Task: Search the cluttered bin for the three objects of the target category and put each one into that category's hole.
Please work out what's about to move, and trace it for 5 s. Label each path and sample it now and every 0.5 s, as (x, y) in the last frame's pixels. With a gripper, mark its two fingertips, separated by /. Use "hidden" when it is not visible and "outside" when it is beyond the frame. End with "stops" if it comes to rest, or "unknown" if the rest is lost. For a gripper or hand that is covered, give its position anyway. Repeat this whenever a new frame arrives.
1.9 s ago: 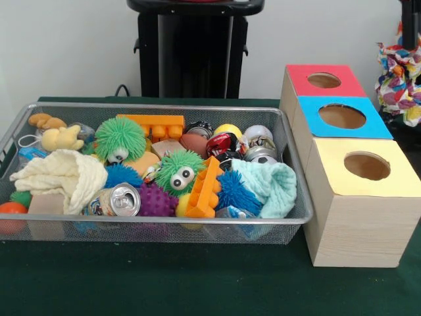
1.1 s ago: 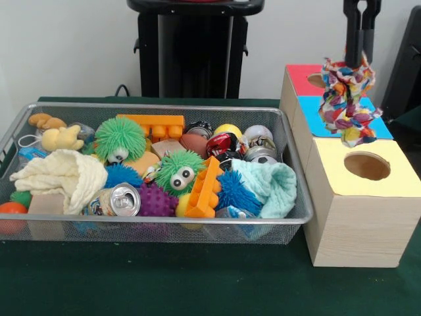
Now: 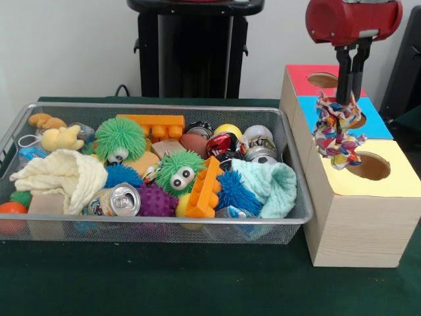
crumpled multicolored paper: (338, 130) (359, 138) (368, 144) (351, 149) (343, 151) (346, 153) (357, 156) (370, 158) (376, 159) (373, 160) (364, 162)
black two-finger gripper: (342, 104)/(355, 100) (362, 113)/(375, 109) (372, 121)/(384, 117) (355, 128)/(367, 123) (340, 140)/(352, 134) (349, 142)/(360, 137) (363, 148)/(374, 144) (379, 153)/(390, 148) (389, 155)/(399, 150) (385, 155)/(397, 150) (369, 159)/(379, 154)

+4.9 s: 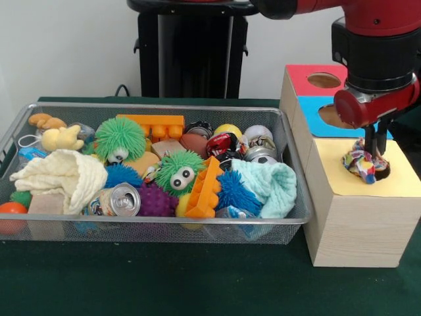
black two-finger gripper: (370, 158)/(380, 153) (366, 163)/(376, 158) (364, 171)/(374, 167) (357, 188)/(367, 184) (356, 193)/(366, 188) (356, 194)/(367, 189) (356, 195)/(367, 191) (356, 194)/(366, 190) (352, 186)/(362, 182) (348, 176)/(357, 172) (349, 168)/(358, 165)

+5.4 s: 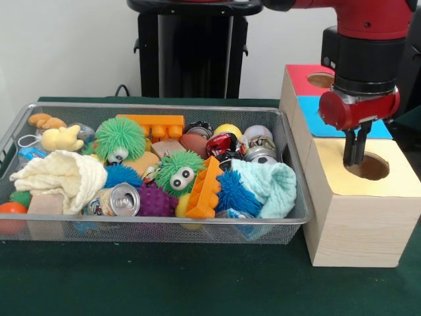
black two-finger gripper: (348, 165)/(358, 163) (337, 118)/(348, 116) (312, 85)/(324, 84) (274, 95)/(285, 94) (228, 110)/(248, 109) (210, 120)/(244, 117) (230, 145)/(261, 139) (237, 154)/(264, 143) (237, 156)/(263, 139) (240, 153)/(262, 133) (248, 152)/(267, 136)

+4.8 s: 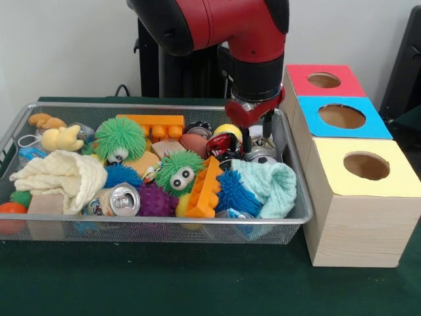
black two-finger gripper: (247, 152)/(266, 137) (249, 151)/(267, 135) (244, 149)/(261, 132) (238, 150)/(253, 133) (240, 154)/(253, 135) (241, 155)/(252, 137) (241, 155)/(250, 136) (239, 155)/(246, 137) (237, 157)/(242, 140) (235, 158)/(239, 143) (233, 155)/(235, 149)

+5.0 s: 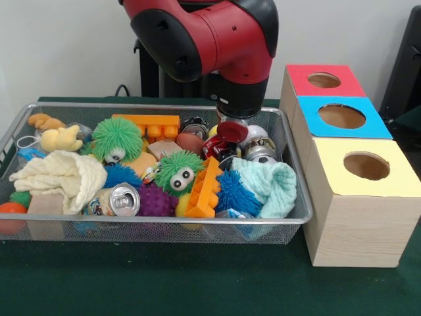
crumpled multicolored paper: (236, 152) (233, 145) (235, 136) (254, 123) (294, 95) (338, 93) (381, 119) (392, 133) (388, 143) (385, 149) (373, 155)
crushed red can: (216, 147) (210, 143) (204, 143) (212, 144) (231, 149) stops
black two-finger gripper: (233, 157)/(235, 151) (232, 136)/(235, 132) (234, 125)/(238, 121) (257, 110)/(260, 107) (298, 78)/(302, 74) (344, 73)/(347, 69) (388, 100)/(390, 95) (400, 117)/(401, 111) (393, 124)/(395, 118) (390, 128)/(393, 122) (369, 135)/(373, 129)

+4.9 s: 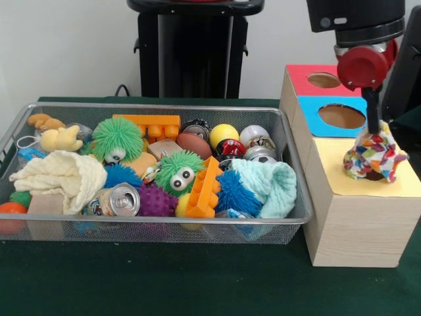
crumpled multicolored paper: (374, 155) (366, 157) (361, 161) (368, 166) (367, 168) hidden hidden hidden hidden hidden hidden
black two-finger gripper: (374, 133)/(377, 127) (351, 143)/(356, 137) (349, 152)/(353, 146) (368, 160)/(371, 154) (364, 165)/(369, 158) (361, 166)/(370, 155) (361, 163)/(375, 148) (334, 150)/(353, 136) (238, 127)/(265, 114) (140, 110)/(170, 95) (120, 118)/(144, 100)

